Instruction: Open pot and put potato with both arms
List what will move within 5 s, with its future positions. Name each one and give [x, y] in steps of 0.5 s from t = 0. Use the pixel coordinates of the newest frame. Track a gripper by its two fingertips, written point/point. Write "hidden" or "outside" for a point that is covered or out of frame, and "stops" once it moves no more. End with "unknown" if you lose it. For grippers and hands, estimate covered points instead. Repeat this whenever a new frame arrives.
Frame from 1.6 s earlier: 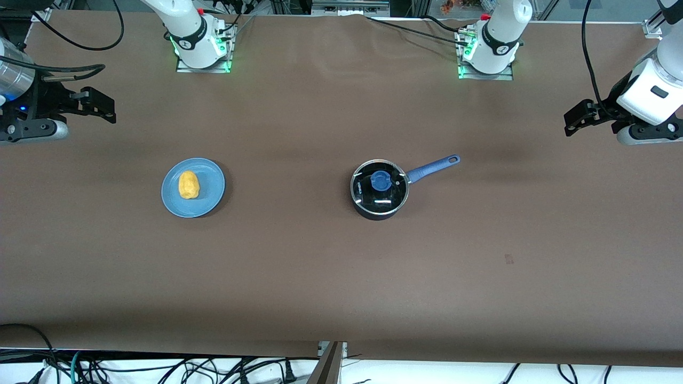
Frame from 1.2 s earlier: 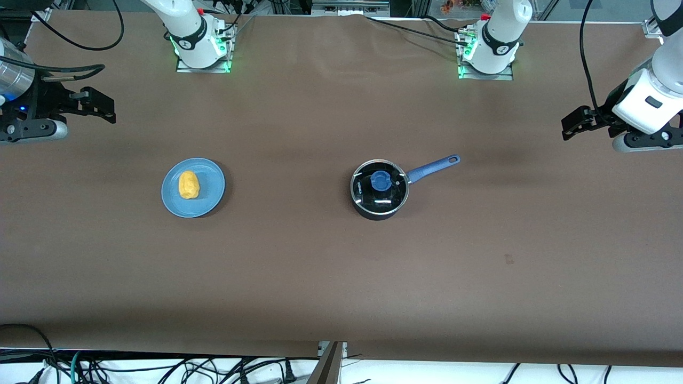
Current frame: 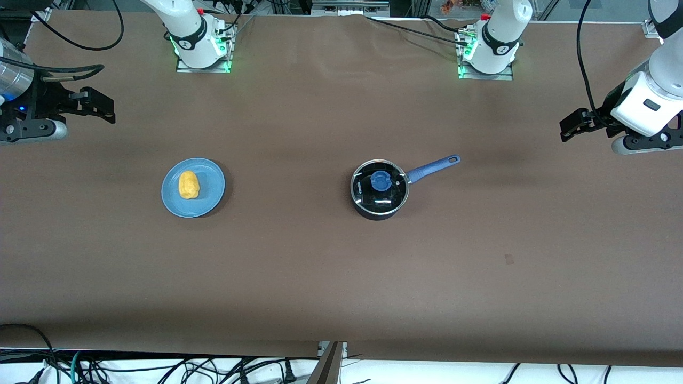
robot's left gripper: [564, 137]/[606, 133] [563, 135]/[605, 131] [558, 136]/[599, 132] [557, 136]/[598, 132] [553, 130]/[593, 126] [499, 121]/[537, 119] [410, 153]/[442, 145] [371, 171]/[399, 161] [366, 184]/[393, 172] [366, 187]/[393, 176] [369, 187]/[391, 179]
robot's right gripper: [67, 123]/[111, 119] [67, 123]/[111, 119] [67, 123]/[111, 119] [66, 123]/[111, 119] [66, 123]/[111, 119] [76, 135]/[119, 131] [104, 170]/[143, 166] [139, 195]/[172, 191] [162, 194]/[191, 191] [169, 188]/[197, 185] [176, 187]/[199, 185]

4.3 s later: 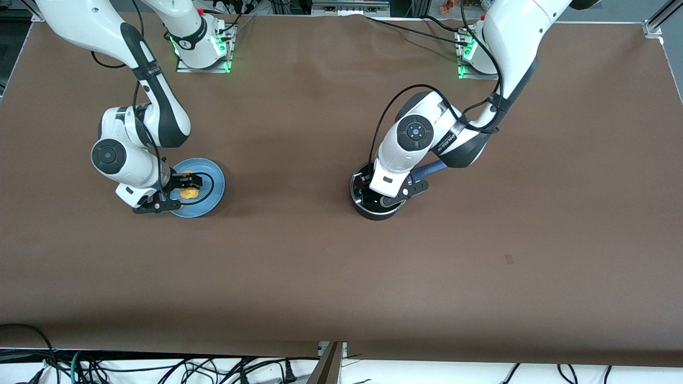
yellow potato: [189, 185] [189, 187] [189, 189] [202, 192] [247, 189] [308, 181] [352, 182] [374, 192] [379, 198] stops
glass lid with blue knob: [380, 187] [380, 187] [380, 187] [380, 186] [399, 185] [459, 177] [523, 182] [521, 196] [510, 204] stops
robot's left gripper: [364, 185]/[390, 174] [369, 188]/[392, 179] [371, 187]/[388, 180] [371, 185]/[384, 180] [386, 184]/[400, 179] [459, 178]/[476, 175] [529, 182]/[544, 182] [515, 196]/[528, 198] [503, 202]/[522, 204] [514, 206]/[544, 210] [544, 178]/[583, 184]
robot's right gripper: [168, 190]/[196, 187] [173, 187]/[199, 184] [180, 189]/[197, 187] [186, 195]/[205, 192] [238, 187]/[258, 185] [303, 173]/[323, 175] [349, 181]/[367, 185] [368, 189]/[385, 193] [366, 191]/[388, 195] [335, 191]/[366, 195] [252, 194]/[288, 189]

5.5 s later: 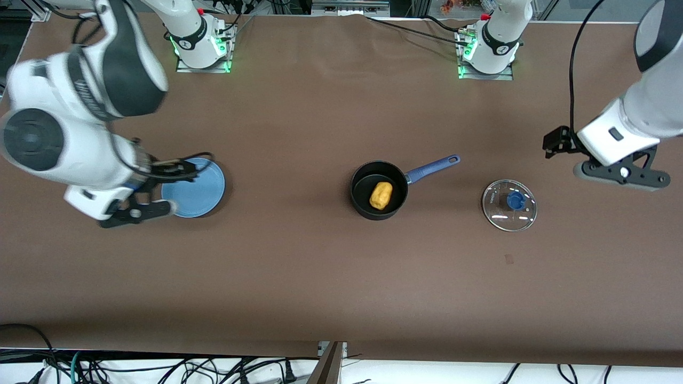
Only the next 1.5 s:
robot's left gripper: [549, 155]/[594, 162] [550, 132]/[596, 137] [549, 133]/[593, 136] [555, 137]/[599, 140]
robot's right gripper: [152, 186]/[191, 178] [88, 153]/[132, 149] [60, 121]/[108, 120] [76, 113]/[120, 111]

